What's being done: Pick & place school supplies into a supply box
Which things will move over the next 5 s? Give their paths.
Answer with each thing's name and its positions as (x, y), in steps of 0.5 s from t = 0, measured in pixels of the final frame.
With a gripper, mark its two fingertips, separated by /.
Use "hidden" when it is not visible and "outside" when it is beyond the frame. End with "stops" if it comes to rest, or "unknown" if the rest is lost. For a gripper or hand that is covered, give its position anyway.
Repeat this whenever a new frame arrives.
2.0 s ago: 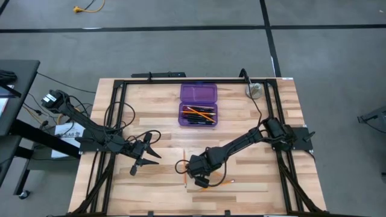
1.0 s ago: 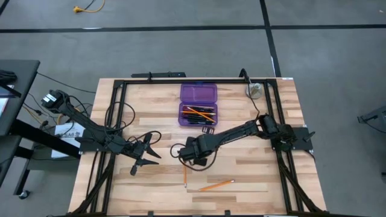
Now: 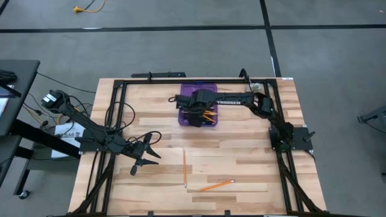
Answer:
robot's right gripper: (197, 110)/(197, 110) (198, 112)/(199, 111) (199, 113)/(199, 110) (205, 122)/(205, 118) (223, 158)/(223, 154) (219, 176)/(219, 173) (219, 181)/(219, 178) (221, 186)/(221, 182) stops

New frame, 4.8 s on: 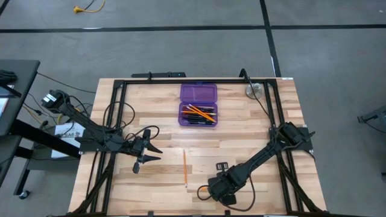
orange pencil: (216, 186) hidden hidden hidden hidden hidden (199, 123) stops
robot's left gripper: (163, 153)/(161, 158) (163, 154)/(161, 158) (163, 154)/(161, 158) (163, 154)/(161, 158) (163, 151)/(162, 156) (163, 151)/(162, 156) (164, 142)/(164, 146) (178, 143)/(180, 147) (189, 148)/(192, 151) (187, 156)/(191, 158) (182, 159)/(187, 160)
robot's right gripper: (222, 188)/(221, 182) (221, 183)/(221, 180) (225, 177)/(225, 177) (215, 137)/(215, 137) (203, 114)/(203, 114) (202, 116)/(202, 112) (209, 94)/(211, 91) (224, 81)/(226, 78) (235, 81)/(237, 78) stops

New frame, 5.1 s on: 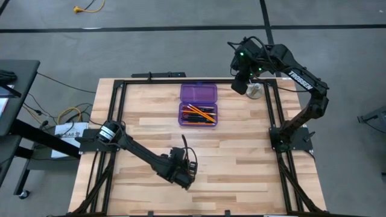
orange pencil: (185, 168) (185, 168) (182, 168) (180, 168) hidden hidden hidden (212, 117) (226, 137) (238, 149) (244, 153)
robot's left gripper: (182, 159)/(186, 161) (182, 160)/(186, 161) (177, 160)/(181, 160) (176, 157)/(177, 157) (173, 146)/(173, 146) (186, 133)/(186, 133) (193, 117)/(193, 117) (204, 109)/(204, 109) (199, 95)/(199, 95) (198, 97)/(198, 97) (185, 112)/(185, 112)
robot's right gripper: (235, 80)/(237, 76) (235, 80)/(237, 76) (235, 80)/(237, 76) (235, 80)/(237, 76) (235, 79)/(237, 76) (240, 81)/(242, 77) (240, 77)/(242, 73) (240, 77)/(242, 73) (240, 77)/(242, 73) (244, 98)/(245, 94) (246, 124)/(244, 120)

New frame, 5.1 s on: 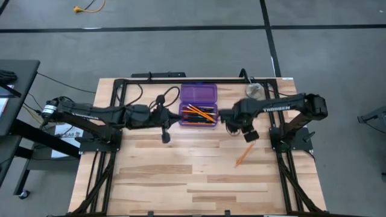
orange pencil: (245, 154) (249, 156) (250, 158) (250, 158) hidden hidden hidden (198, 112) stops
robot's left gripper: (184, 116)/(184, 116) (182, 123)/(182, 123) (182, 123)/(182, 123) (182, 123)/(182, 123) (182, 123)/(182, 123) (177, 120)/(177, 120) (161, 113)/(161, 113) (152, 118)/(152, 118) (149, 125)/(149, 125) stops
robot's right gripper: (245, 128)/(243, 124) (251, 149)/(249, 146) (250, 157)/(248, 153) (247, 153)/(245, 150) (240, 146)/(240, 145) (228, 136)/(228, 136) (208, 113)/(208, 113) (199, 111)/(199, 111) (200, 108)/(200, 108) (200, 111)/(200, 107) (199, 113)/(199, 107)

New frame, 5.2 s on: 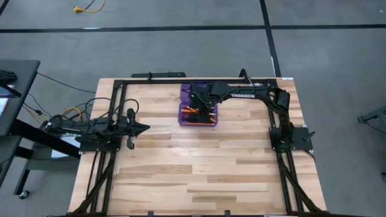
orange pencil: (198, 113) (199, 119) stops
robot's right gripper: (199, 114)/(199, 106) (200, 115)/(201, 107) (203, 115)/(204, 108) (198, 129)/(196, 123) (212, 135)/(208, 127) (235, 135)/(234, 125) (240, 132)/(240, 123) (240, 134)/(240, 126) (242, 142)/(239, 133) stops

